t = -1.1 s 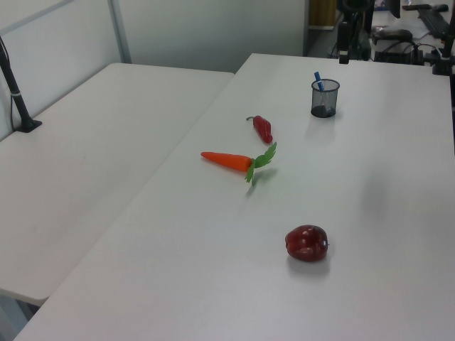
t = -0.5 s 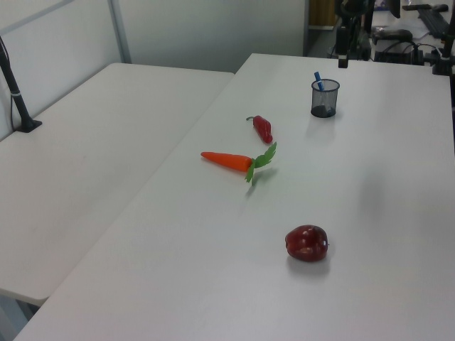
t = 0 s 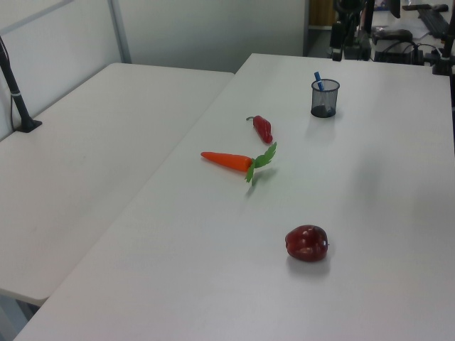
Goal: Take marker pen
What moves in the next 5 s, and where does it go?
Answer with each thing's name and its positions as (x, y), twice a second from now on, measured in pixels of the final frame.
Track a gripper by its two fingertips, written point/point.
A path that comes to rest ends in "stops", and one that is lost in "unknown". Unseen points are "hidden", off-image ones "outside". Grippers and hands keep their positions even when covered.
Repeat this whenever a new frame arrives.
blue and white marker pen: (323, 92) (323, 92) (323, 92) (323, 92) (323, 92) (323, 92) (324, 88) (326, 58) (323, 74) (322, 116) (327, 145)
gripper: (347, 46)/(336, 60) (339, 44)/(324, 56) (330, 51)/(316, 61) (322, 67)/(311, 74) (320, 75)/(311, 81) (319, 77)/(315, 79) (318, 71)/(315, 73) (322, 35)/(318, 37) (312, 52)/(309, 54) (308, 102)/(306, 104) (309, 130)/(307, 133)

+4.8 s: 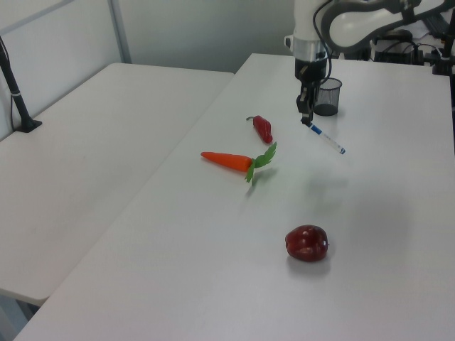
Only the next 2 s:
blue and white marker pen: (326, 138) (328, 154) (318, 164) (316, 167) (315, 169)
gripper: (308, 122)/(306, 124) (310, 139)/(308, 143) (312, 129)/(305, 143) (316, 102)/(307, 118) (346, 57)/(338, 71)

